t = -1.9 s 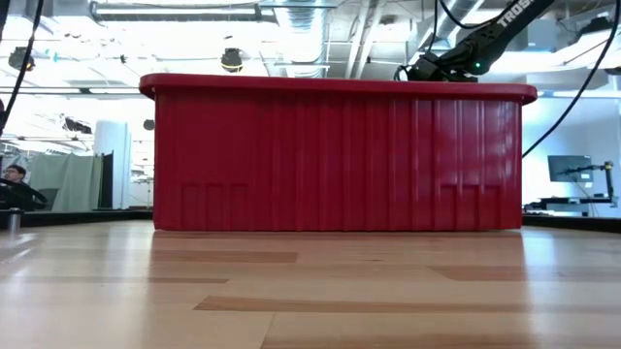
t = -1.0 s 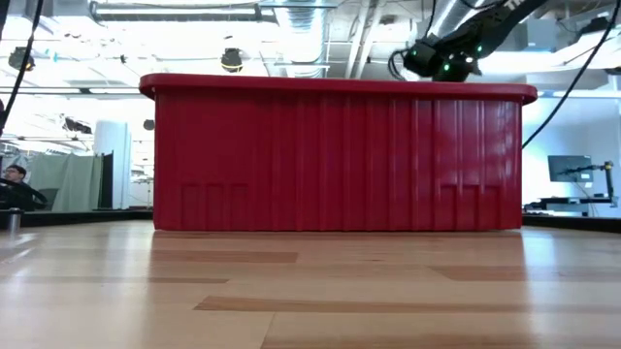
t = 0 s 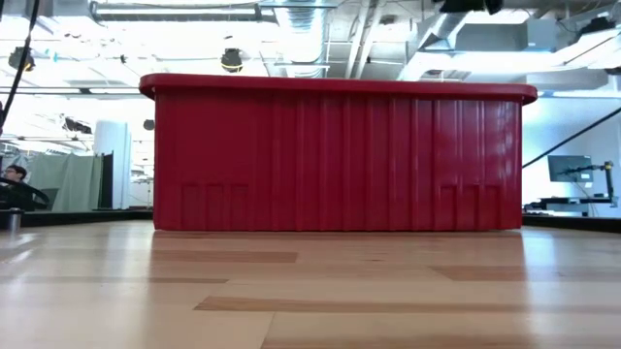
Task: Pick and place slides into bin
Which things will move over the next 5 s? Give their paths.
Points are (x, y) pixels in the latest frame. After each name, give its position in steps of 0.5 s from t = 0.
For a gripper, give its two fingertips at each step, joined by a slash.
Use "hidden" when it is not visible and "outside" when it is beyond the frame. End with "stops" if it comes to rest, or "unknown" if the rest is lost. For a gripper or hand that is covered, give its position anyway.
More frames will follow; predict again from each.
robot's left gripper: outside outside outside outside outside outside (199, 27)/(208, 14) outside outside outside outside
robot's right gripper: (432, 3)/(438, 12) outside outside outside outside outside outside outside outside outside outside

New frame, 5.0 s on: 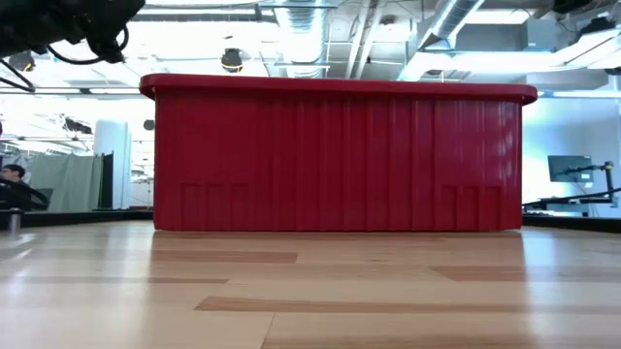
robot's left gripper: outside outside outside (158, 4)/outside (159, 9)/outside outside outside outside (159, 7)/outside (160, 13)/(148, 4) (160, 25)/(147, 17)

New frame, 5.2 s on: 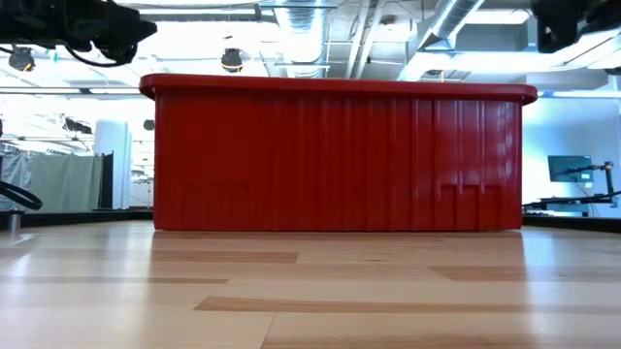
robot's left gripper: (159, 30)/(147, 22) (159, 26)/(146, 16) outside (165, 21)/(155, 5) (164, 12)/outside (153, 60)/(139, 49) (150, 69)/(137, 58) (166, 10)/outside (164, 26)/(152, 11) (155, 58)/(142, 45) (150, 70)/(137, 58)

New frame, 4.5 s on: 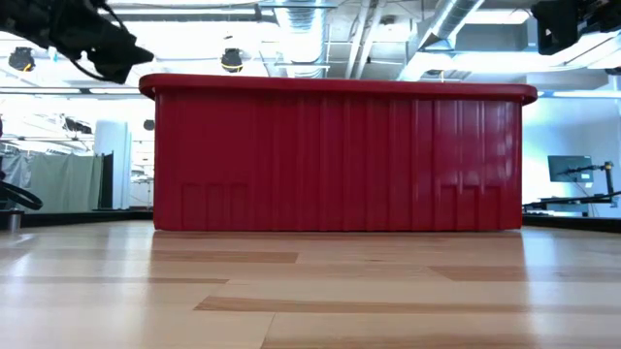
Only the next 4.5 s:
robot's left gripper: (155, 58)/(142, 45) (150, 70)/(137, 58) stops

